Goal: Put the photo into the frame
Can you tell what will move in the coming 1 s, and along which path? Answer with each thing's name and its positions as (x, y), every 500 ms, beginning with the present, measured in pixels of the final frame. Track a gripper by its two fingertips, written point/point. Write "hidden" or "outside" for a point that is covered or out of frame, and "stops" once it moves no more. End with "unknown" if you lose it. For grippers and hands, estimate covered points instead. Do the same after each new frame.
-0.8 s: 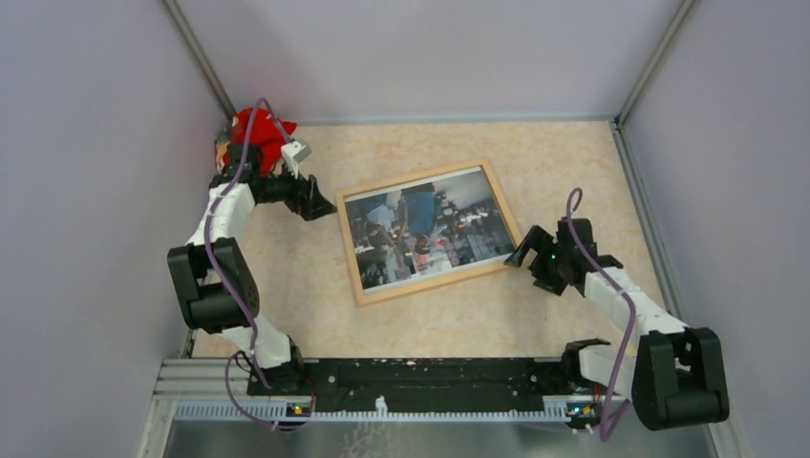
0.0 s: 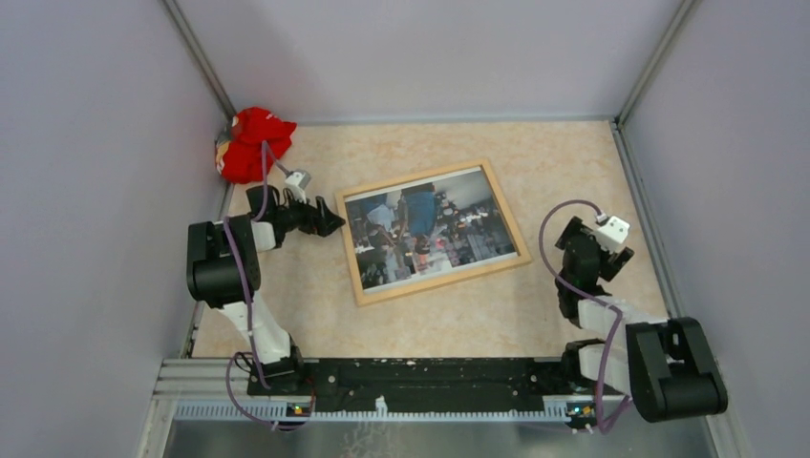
robot's left gripper: (324, 213)/(344, 220) (318, 227)/(345, 237) (313, 218)/(342, 229)
robot's right gripper: (580, 231)/(614, 252) (571, 222)/(607, 239) (558, 212)/(595, 223)

